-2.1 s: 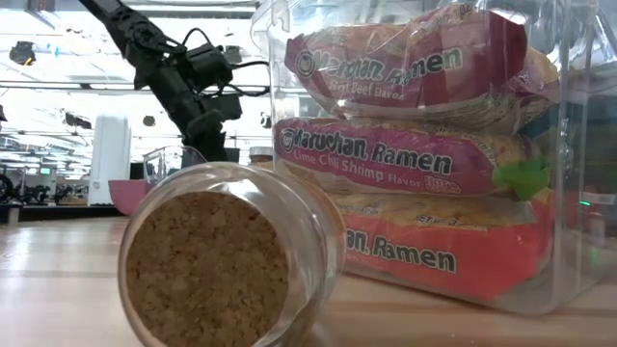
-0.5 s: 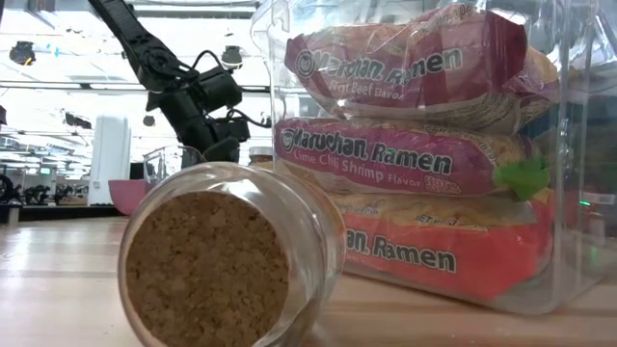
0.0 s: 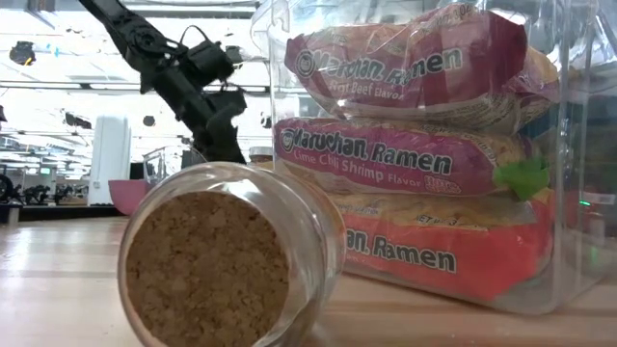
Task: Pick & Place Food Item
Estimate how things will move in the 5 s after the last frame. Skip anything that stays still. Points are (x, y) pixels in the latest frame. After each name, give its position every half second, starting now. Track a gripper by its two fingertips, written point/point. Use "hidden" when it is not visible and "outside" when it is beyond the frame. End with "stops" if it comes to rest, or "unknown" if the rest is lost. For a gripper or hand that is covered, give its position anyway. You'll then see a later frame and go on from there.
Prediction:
robot's left gripper: (245, 170)/(247, 169) (251, 119)/(252, 117) (255, 99)/(255, 95) (249, 49)/(249, 49) (242, 20)/(242, 20) (242, 23)/(242, 22) (239, 13)/(239, 13) stops
robot's right gripper: outside outside outside outside (441, 45)/(452, 54) (429, 118)/(441, 122) (394, 167)/(405, 172) (377, 188)/(388, 195) (373, 210)/(383, 216) (366, 218)/(377, 224) (367, 220)/(378, 225)

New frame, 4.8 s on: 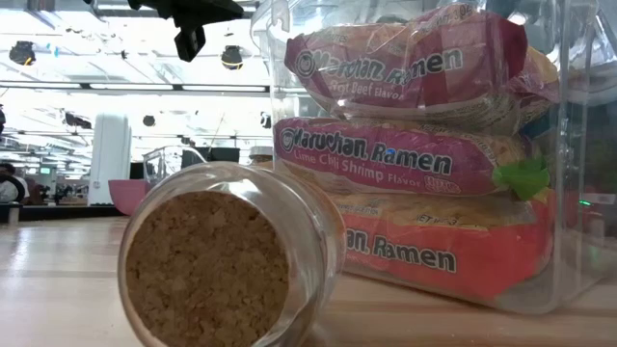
robot's right gripper: (366, 218)/(377, 225) (369, 228)/(380, 233) (376, 238)/(388, 241) (399, 231)/(410, 231) (404, 221)/(416, 221) (402, 222)/(414, 222) (402, 232)/(414, 232) (408, 233)/(409, 233) (407, 231)/(408, 231) (397, 202)/(398, 202) (387, 150)/(387, 150)

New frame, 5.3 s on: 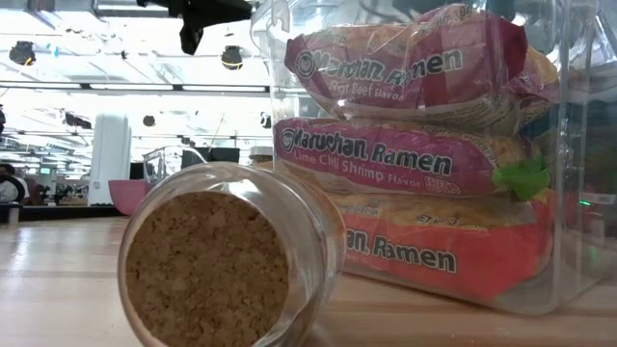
robot's left gripper: (249, 14)/(250, 10) (250, 17)/outside (261, 23)/(263, 3) (280, 41)/(285, 21) (280, 40)/(285, 21) (281, 38)/(285, 19) (283, 30)/(287, 9) (287, 38)/(292, 18) (312, 37)/(318, 15) (331, 31)/(338, 10) (330, 29)/(336, 10)
robot's right gripper: (387, 132)/(387, 132) (373, 114)/(374, 114) (363, 103)/(364, 104) (362, 99)/(363, 100) (358, 95)/(359, 96) (353, 88)/(354, 88) (345, 74)/(345, 75) (338, 64)/(338, 65) (335, 61)/(336, 62) stops

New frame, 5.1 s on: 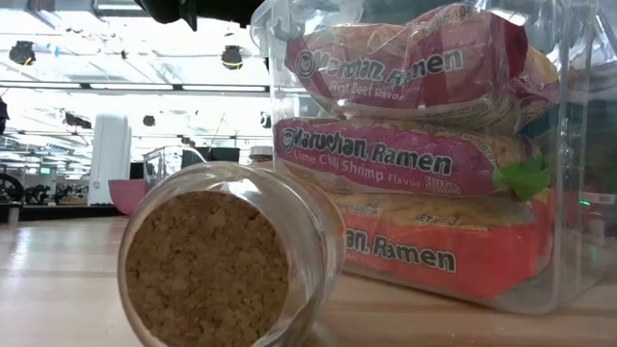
robot's left gripper: (330, 29)/(336, 10) (332, 30)/(338, 11) (334, 31)/(340, 13) (337, 35)/(341, 23) (337, 26)/(338, 25) (330, 26)/(330, 26) (279, 48)/(279, 48) (244, 98)/(244, 98) (238, 160)/(238, 159) (226, 179)/(226, 179) (219, 186)/(219, 186)
robot's right gripper: (335, 59)/(336, 59) (330, 38)/(331, 38) (326, 19)/(327, 20) (323, 16)/(324, 16) (322, 14)/(323, 16) (317, 1)/(322, 13) outside outside outside outside outside

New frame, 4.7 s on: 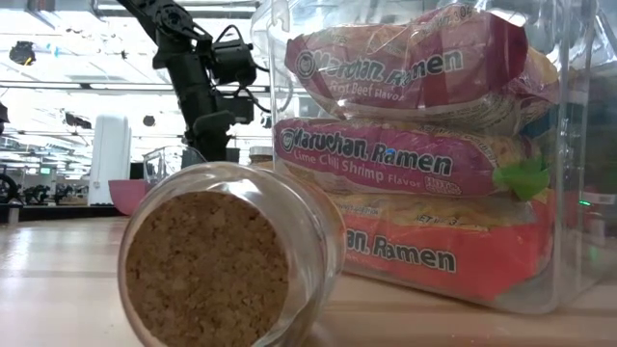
robot's left gripper: (225, 181)/(225, 181) (225, 186)/(225, 186) (223, 199)/(223, 199) (227, 197)/(229, 197) (236, 164)/(240, 163) (246, 80)/(249, 73) (243, 58)/(245, 50) outside outside outside outside

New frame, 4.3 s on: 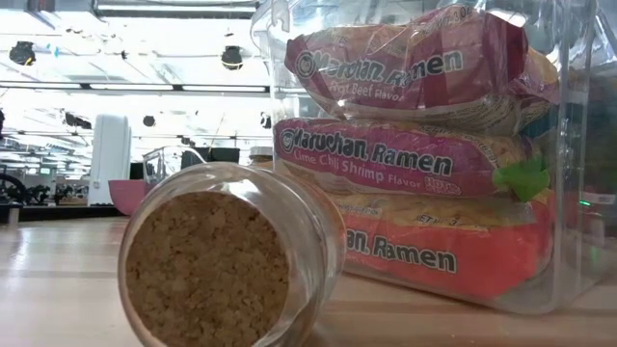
glass spice jar with cork lid: (231, 260) (231, 260) (231, 260) (231, 260) (231, 260) (231, 260) (222, 246) (238, 234) (238, 232) (213, 230) (195, 229)
robot's left gripper: outside outside outside outside outside outside (70, 252)/(239, 171) outside/(95, 163) (51, 171)/(201, 110) (141, 200)/(253, 149) (68, 256)/(142, 264)

